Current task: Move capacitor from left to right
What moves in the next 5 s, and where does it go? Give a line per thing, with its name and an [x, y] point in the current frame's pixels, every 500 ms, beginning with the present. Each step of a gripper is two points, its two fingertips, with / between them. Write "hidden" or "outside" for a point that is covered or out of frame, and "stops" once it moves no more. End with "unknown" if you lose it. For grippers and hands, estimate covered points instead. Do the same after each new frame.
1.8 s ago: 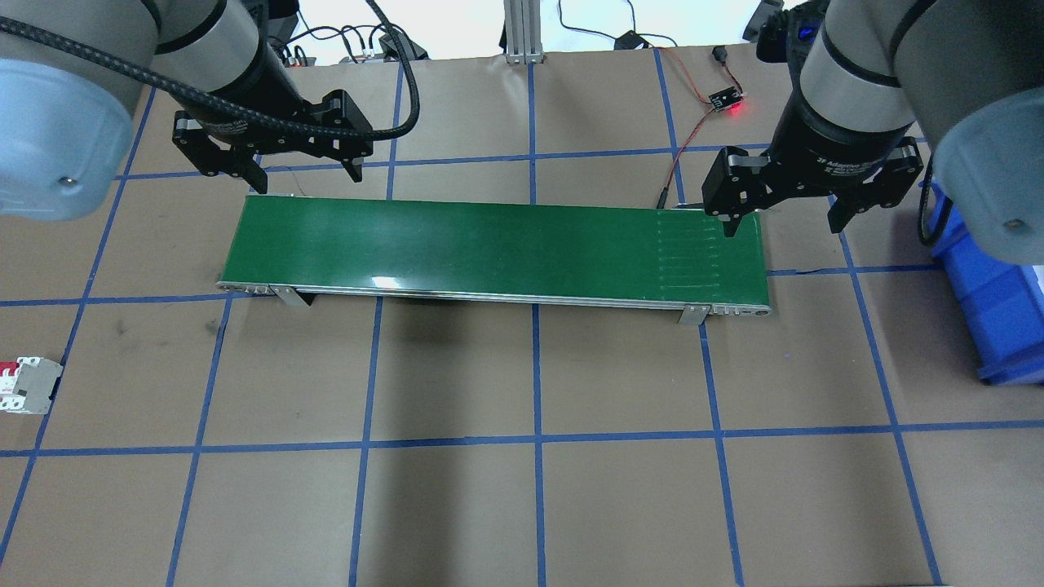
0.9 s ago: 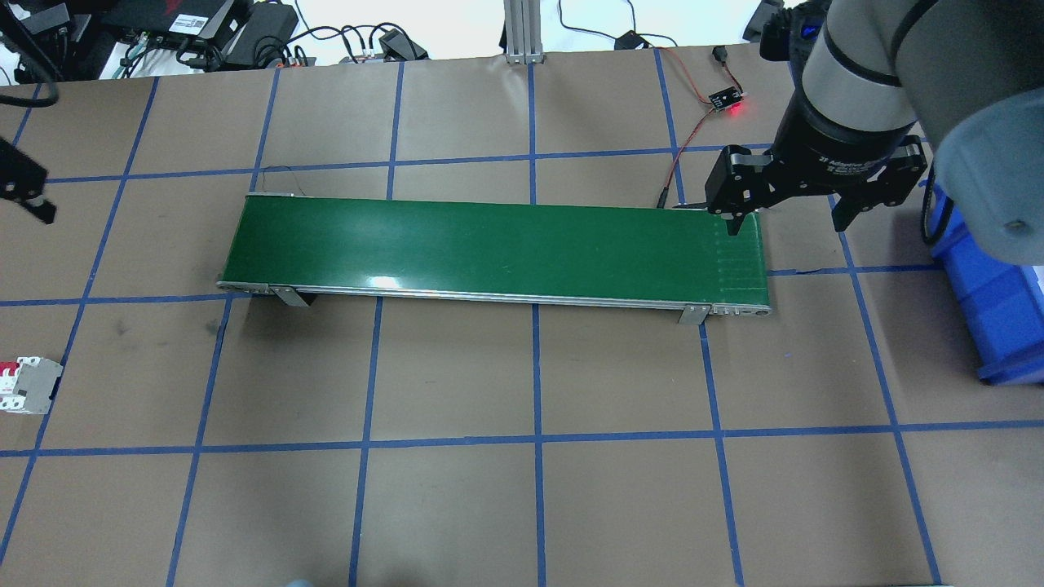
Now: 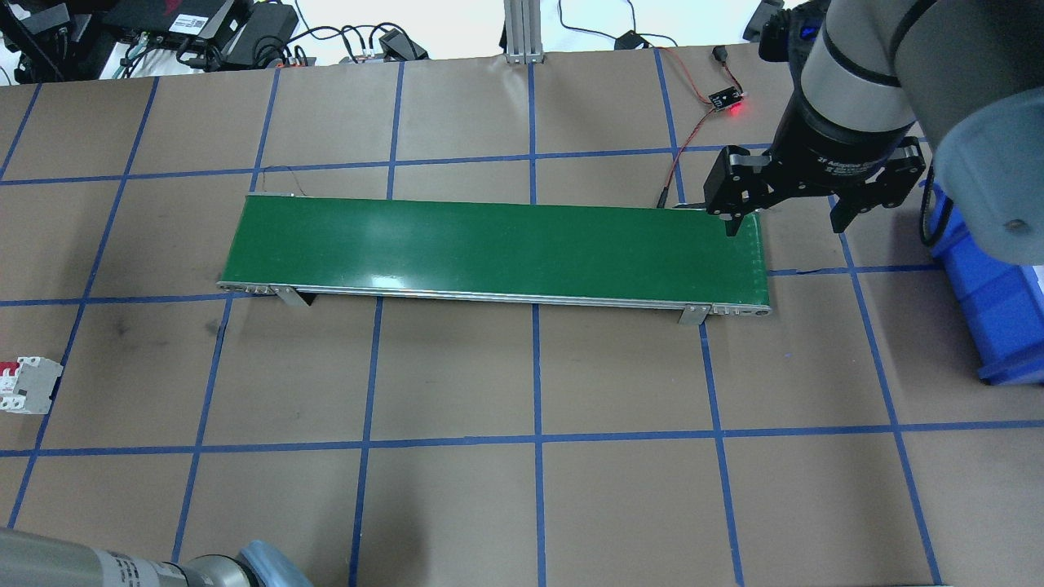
robot's left gripper: outside outside outside outside outside outside outside outside outside outside [115, 225]/[139, 222]
robot's right gripper: [734, 226]/[831, 222] [735, 228]/[832, 224] [732, 239]/[828, 234] [720, 257]/[814, 251] [716, 255]/[808, 249] [718, 251]/[810, 246] [733, 265]/[831, 258] [737, 256]/[835, 251] [736, 254]/[833, 250] [738, 238]/[835, 234] [730, 241]/[825, 236]

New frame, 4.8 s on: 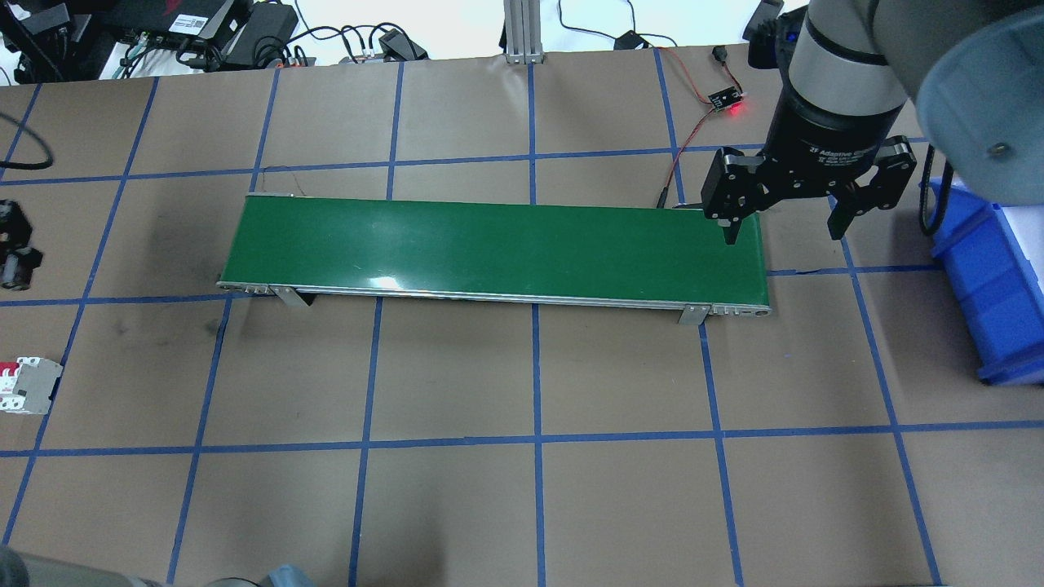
dark cylindrical capacitor: [16, 269] [195, 220] [242, 217] [246, 214] [258, 216] [263, 219] [271, 222] [292, 225] [320, 226] [350, 227] [365, 227]
robot's left gripper: [11, 262]/[35, 258] [189, 214]/[213, 211] [236, 210]/[257, 210] [245, 207]/[265, 207] [252, 211]/[272, 211] [257, 214]/[276, 214] [261, 217]/[280, 216] [280, 217]/[308, 214] [285, 207]/[343, 197] [244, 210]/[318, 201] [250, 215]/[332, 208]
robot's right gripper: [733, 235]/[829, 231] [724, 226]/[816, 222] [725, 210]/[816, 206] [720, 212]/[811, 210] [715, 214]/[804, 214] [713, 217]/[802, 217] [710, 216]/[797, 215] [705, 219]/[790, 218] [696, 216]/[779, 216] [665, 226]/[737, 231] [671, 232]/[732, 238]

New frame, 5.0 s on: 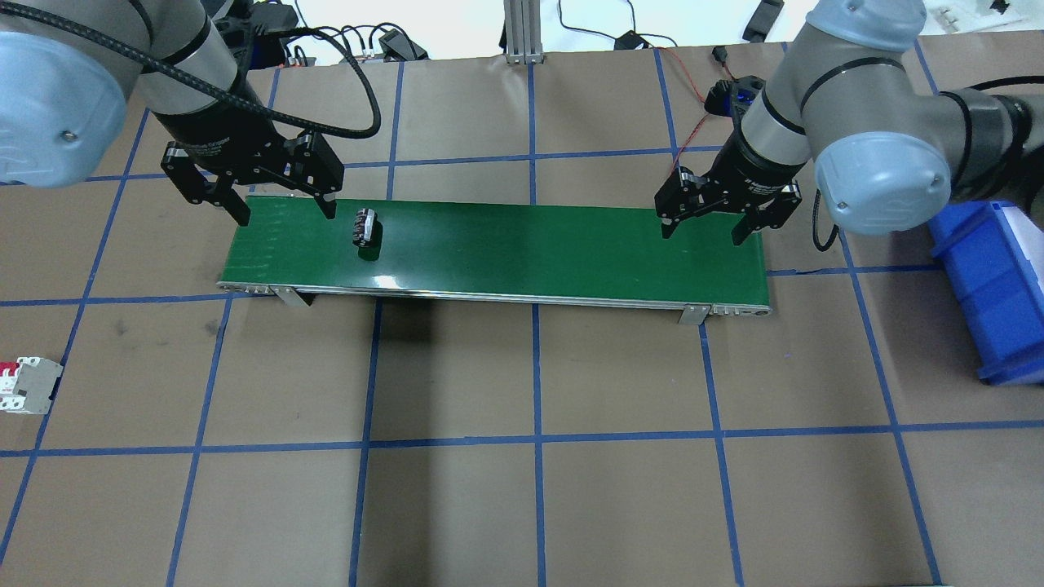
dark cylindrical capacitor: [365, 227] [407, 228] [431, 230] [465, 232] [489, 232] [521, 233] [544, 234] [567, 235] [604, 236] [634, 237] [660, 239]
robot's right gripper: [671, 233]/[732, 238] [671, 236]/[727, 237] [672, 236]/[728, 236] [672, 229]/[727, 230] [671, 231]/[727, 234] [671, 232]/[727, 235] [670, 231]/[726, 236] [665, 227]/[722, 236] [658, 226]/[715, 237] [637, 224]/[694, 237] [644, 230]/[697, 238]

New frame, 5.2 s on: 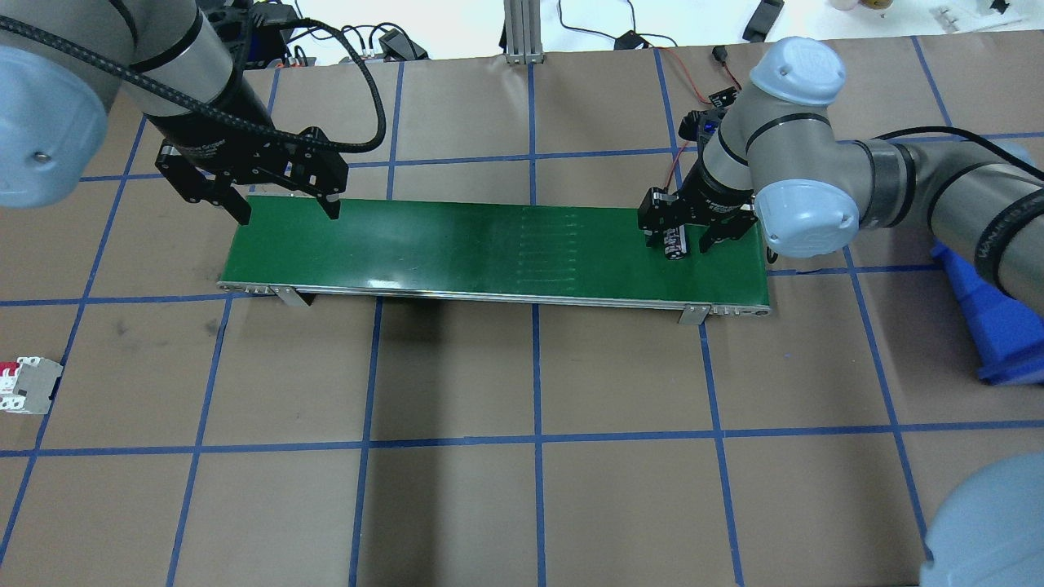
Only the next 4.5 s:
dark cylindrical capacitor: [674, 240] [702, 231] [762, 199] [913, 180] [1004, 197] [1018, 220] [1031, 244] [1036, 253] stops
robot's right gripper: [652, 238]/[703, 244] [686, 248]/[709, 247] [744, 207]/[767, 205] [922, 178]/[947, 173] outside outside outside [1005, 207]/outside [850, 188]/[929, 177] [712, 208]/[795, 198]

